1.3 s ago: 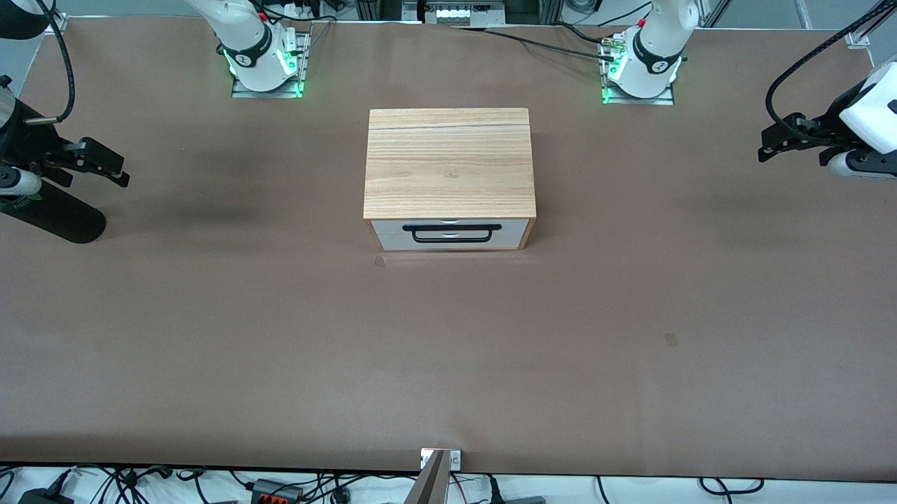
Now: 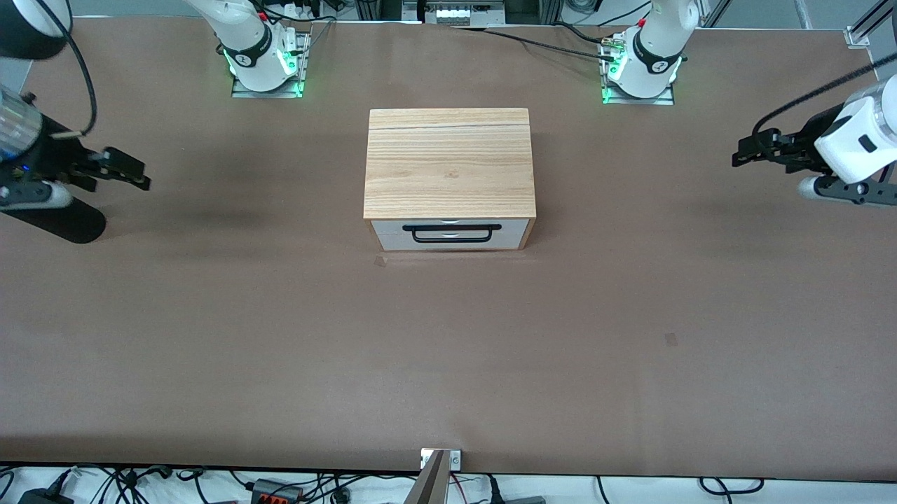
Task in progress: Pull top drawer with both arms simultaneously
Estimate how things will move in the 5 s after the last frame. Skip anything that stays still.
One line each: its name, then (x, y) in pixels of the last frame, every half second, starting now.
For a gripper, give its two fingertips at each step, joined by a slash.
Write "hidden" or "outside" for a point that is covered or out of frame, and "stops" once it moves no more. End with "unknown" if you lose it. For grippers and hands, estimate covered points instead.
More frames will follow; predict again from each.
robot's left gripper: (735, 162)/(784, 168) (708, 182)/(745, 189) (649, 218)/(664, 222) (572, 242)/(582, 254) (535, 243)/(535, 259) (499, 238)/(496, 251) (487, 240)/(483, 247) (477, 236)/(474, 240) stops
robot's right gripper: (97, 187)/(146, 186) (153, 216)/(195, 214) (209, 259)/(247, 255) (291, 266)/(310, 257) (344, 269)/(344, 256) (387, 260)/(384, 246) (415, 252)/(415, 237) (422, 248)/(422, 238) (424, 238)/(425, 232) stops

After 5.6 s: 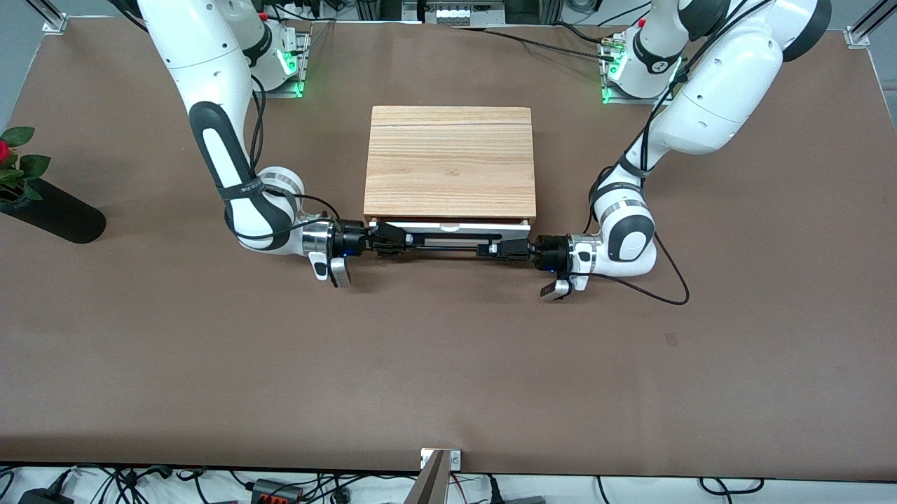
white-fronted wooden drawer with black handle: (450, 185) (451, 198) (453, 212) (454, 225) stops
robot's left gripper: (476, 251)/(475, 252) (479, 266)/(478, 268) (482, 277)/(481, 279) (488, 287)/(486, 289) (521, 301)/(514, 310) (538, 308)/(532, 322) (585, 306)/(594, 322) (650, 274)/(682, 297) (725, 258)/(774, 269) (785, 221)/(845, 223) (771, 201)/(828, 202)
robot's right gripper: (425, 245)/(425, 242) (426, 262)/(427, 258) (428, 274)/(428, 270) (418, 288)/(418, 285) (388, 307)/(388, 300) (373, 315)/(372, 300) (334, 312)/(336, 300) (238, 268)/(250, 255) (121, 233)/(145, 223) (52, 217)/(91, 214) (16, 200)/(74, 205)

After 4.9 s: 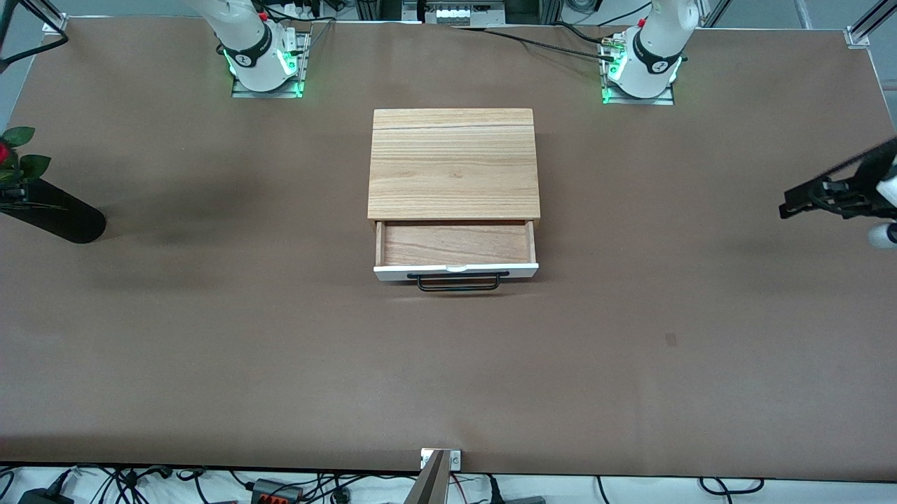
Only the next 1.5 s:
robot's left gripper: (782, 213)/(839, 213) (761, 168)/(818, 170) (760, 167)/(817, 174) (749, 162)/(805, 167)
robot's right gripper: (14, 204)/(68, 203) (42, 192)/(100, 197) (60, 170)/(112, 169) (70, 172)/(120, 172)

